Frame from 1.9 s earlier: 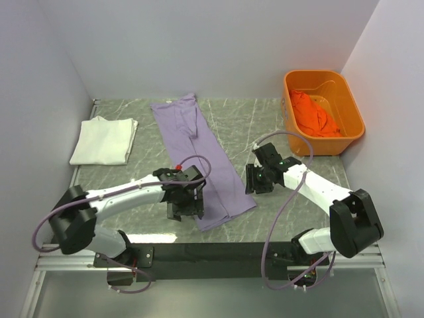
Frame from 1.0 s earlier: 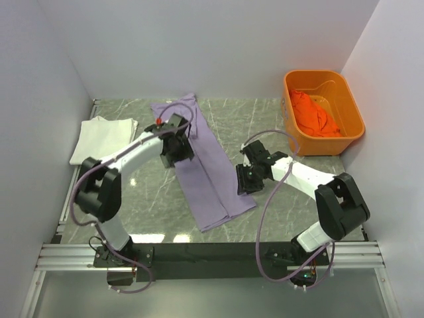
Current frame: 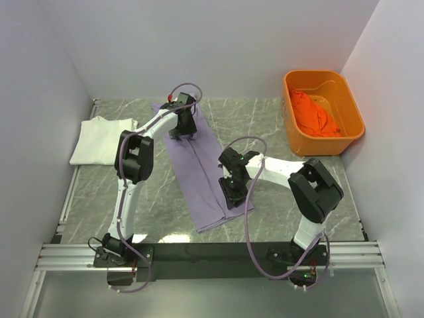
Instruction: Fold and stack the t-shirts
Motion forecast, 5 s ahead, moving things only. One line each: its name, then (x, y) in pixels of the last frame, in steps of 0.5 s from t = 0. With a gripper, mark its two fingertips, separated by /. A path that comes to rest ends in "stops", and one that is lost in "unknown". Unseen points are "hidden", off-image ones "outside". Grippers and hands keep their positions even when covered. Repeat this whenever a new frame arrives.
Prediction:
purple t-shirt: (201, 162) (202, 162) (204, 162) (203, 162) (203, 162) (203, 162) (203, 162) (203, 164) (201, 152) (199, 143) (199, 141)
robot's left gripper: (178, 139)/(192, 135) (189, 132)/(203, 130) (181, 134)/(197, 130) (168, 186)/(187, 180) (174, 218)/(192, 214) (178, 223)/(194, 220) (189, 223)/(190, 223) (190, 221)/(190, 221) (182, 195)/(182, 195) (174, 160)/(174, 160) (176, 153)/(176, 153)
robot's right gripper: (228, 208)/(235, 206) (218, 215)/(224, 213) (216, 205)/(227, 201) (237, 205)/(248, 204) (239, 211)/(244, 210) (238, 212)/(246, 211) (242, 213)/(245, 213) (243, 212)/(243, 212) (237, 190)/(237, 190) (225, 151)/(225, 151) (226, 147)/(226, 147)

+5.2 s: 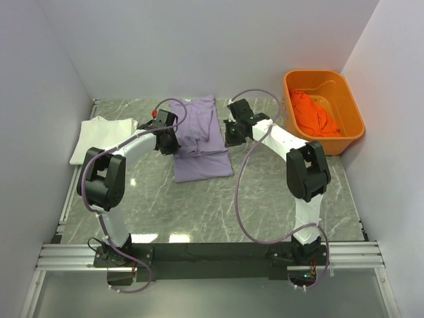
purple t-shirt: (199, 140) (199, 140) (199, 141) (199, 141) (197, 154) (195, 158) stops
robot's left gripper: (176, 152)/(176, 152) (169, 157)/(181, 152) (186, 160)/(189, 159) (189, 173)/(192, 173) (182, 192)/(186, 192) (173, 166)/(176, 164) (173, 162)/(174, 161) (171, 163)/(175, 161) (174, 199)/(176, 198) (170, 200)/(173, 199) (158, 199)/(167, 195)
robot's right gripper: (226, 146)/(226, 146) (224, 147)/(228, 147) (213, 141)/(218, 141) (201, 150)/(204, 149) (204, 150)/(207, 150) (203, 150)/(206, 151) (209, 156)/(212, 157) (204, 165)/(207, 166) (209, 202)/(212, 203) (219, 197)/(221, 198) (223, 184)/(232, 186)

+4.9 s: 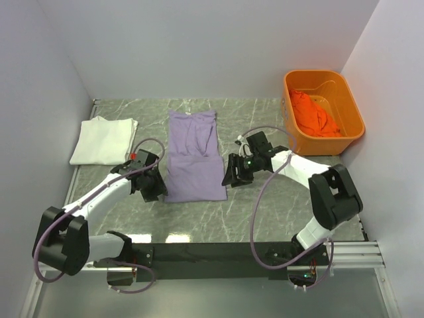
purple t-shirt: (194, 157) (194, 157) (194, 157) (194, 157) (195, 159) (197, 167) (199, 175) (198, 171) (198, 168) stops
robot's left gripper: (158, 199)/(167, 194) (160, 203)/(169, 199) (163, 202)/(171, 200) (168, 201)/(171, 200) (170, 200)/(171, 200) (170, 208)/(170, 208) (167, 192)/(167, 192) (165, 165)/(166, 165) (173, 158)/(173, 158) (172, 155)/(173, 155) (167, 152)/(178, 147)
robot's right gripper: (222, 185)/(230, 186) (222, 191)/(234, 190) (221, 195)/(233, 194) (219, 199)/(229, 198) (222, 200)/(222, 200) (233, 207)/(233, 207) (233, 188)/(233, 188) (222, 160)/(222, 160) (223, 154)/(223, 154) (221, 148)/(221, 148) (223, 150)/(228, 151)

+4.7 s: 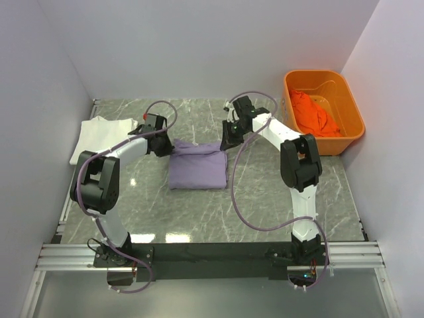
robot's left gripper: (173, 152)/(173, 152) (167, 147)/(176, 144) (182, 145)/(186, 144) (185, 141)/(189, 139) (178, 135)/(185, 132) (181, 175)/(181, 175) (175, 176)/(175, 176) (179, 177)/(179, 177) (172, 181)/(172, 181) (176, 139)/(177, 139) (177, 145)/(179, 144)
robot's right gripper: (221, 149)/(222, 149) (222, 142)/(227, 142) (207, 150)/(211, 151) (213, 137)/(216, 140) (199, 143)/(201, 143) (189, 187)/(191, 188) (205, 185)/(206, 185) (216, 187)/(216, 187) (222, 184)/(223, 184) (213, 138)/(213, 138) (220, 143)/(220, 143)

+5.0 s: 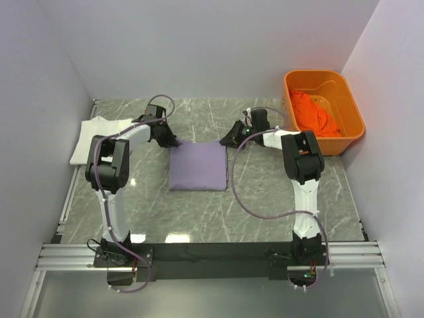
purple t-shirt: (198, 166) (198, 166) (198, 166) (198, 165) (201, 164) (207, 159) (207, 160) (202, 159) (198, 159) (174, 150) (146, 140)
robot's left gripper: (177, 145)/(178, 144) (132, 134)/(150, 121) (115, 163)/(134, 150) (113, 167)/(132, 153) (118, 169)/(136, 155) (146, 174)/(159, 159) (173, 168)/(182, 153) (183, 164)/(189, 153) (181, 156)/(181, 156) (157, 141)/(157, 141) (127, 123)/(127, 123)
robot's right gripper: (220, 142)/(221, 143) (190, 148)/(202, 144) (167, 190)/(176, 178) (167, 194)/(173, 182) (178, 184)/(178, 184) (184, 171)/(184, 171) (184, 176)/(184, 176) (183, 175)/(183, 175) (181, 173)/(184, 170) (196, 170)/(207, 164) (213, 179)/(225, 172)

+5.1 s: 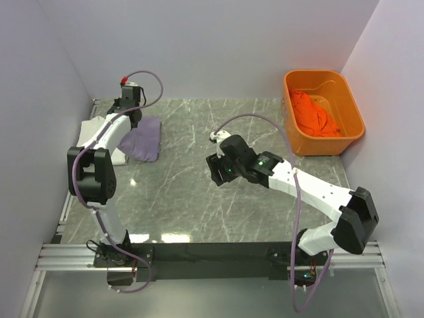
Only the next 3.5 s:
purple t-shirt: (138, 138) (119, 134) (112, 134) (108, 135) (104, 135) stops
robot's left gripper: (121, 121)/(121, 121) (96, 119)/(96, 119) (91, 128)/(92, 128) (85, 127)/(85, 127) (73, 126)/(86, 127) (76, 114)/(95, 109) (94, 114)/(114, 101) (77, 154)/(101, 140)
robot's right gripper: (213, 178)/(224, 171) (213, 177)/(225, 169) (213, 177)/(225, 170) (215, 179)/(226, 172) (214, 177)/(226, 170) (223, 166)/(236, 161) (279, 136)/(295, 140) (307, 141)/(330, 149)

